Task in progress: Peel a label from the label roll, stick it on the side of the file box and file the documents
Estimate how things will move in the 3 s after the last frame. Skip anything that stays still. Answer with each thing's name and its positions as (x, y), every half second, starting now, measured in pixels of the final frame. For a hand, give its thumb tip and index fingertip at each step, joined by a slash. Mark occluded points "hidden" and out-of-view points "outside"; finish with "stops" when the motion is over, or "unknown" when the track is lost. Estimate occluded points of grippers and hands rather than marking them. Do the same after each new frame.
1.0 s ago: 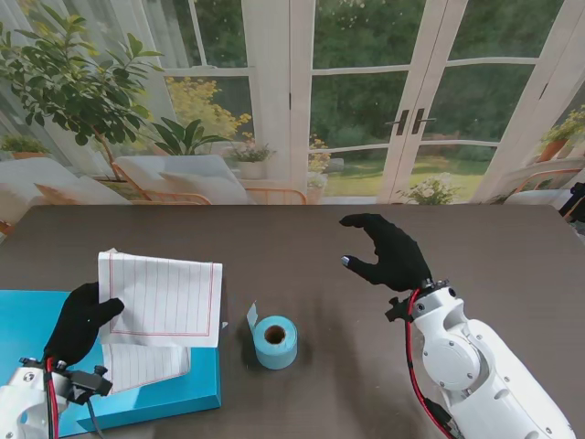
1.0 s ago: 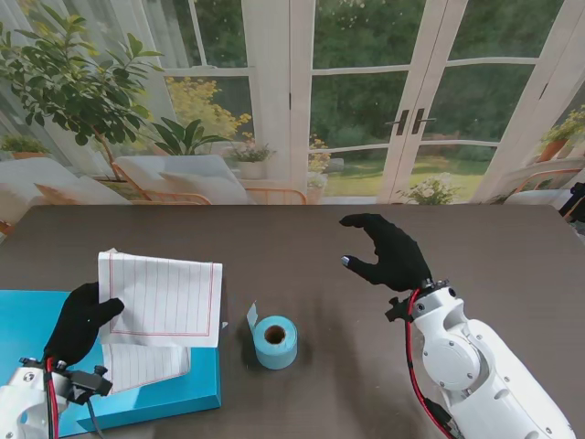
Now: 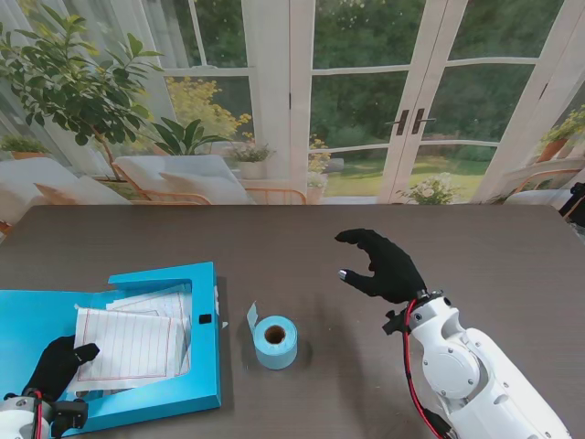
white sheet with red lines: (125, 348) (130, 343) (135, 338) (140, 333) (144, 342) stops
left black-gloved robot hand: (96, 349)/(83, 339) (101, 344)/(89, 335) (107, 338)/(94, 331) (112, 332)/(100, 327) (127, 315)/(112, 297) (165, 280)/(167, 241) (207, 278)/(218, 238)
right black-gloved robot hand: (341, 273)/(336, 238) (341, 274)/(336, 238) (340, 275)/(336, 239) (340, 276)/(335, 240) (345, 267)/(341, 231) (344, 262)/(340, 227) (346, 268)/(342, 236)

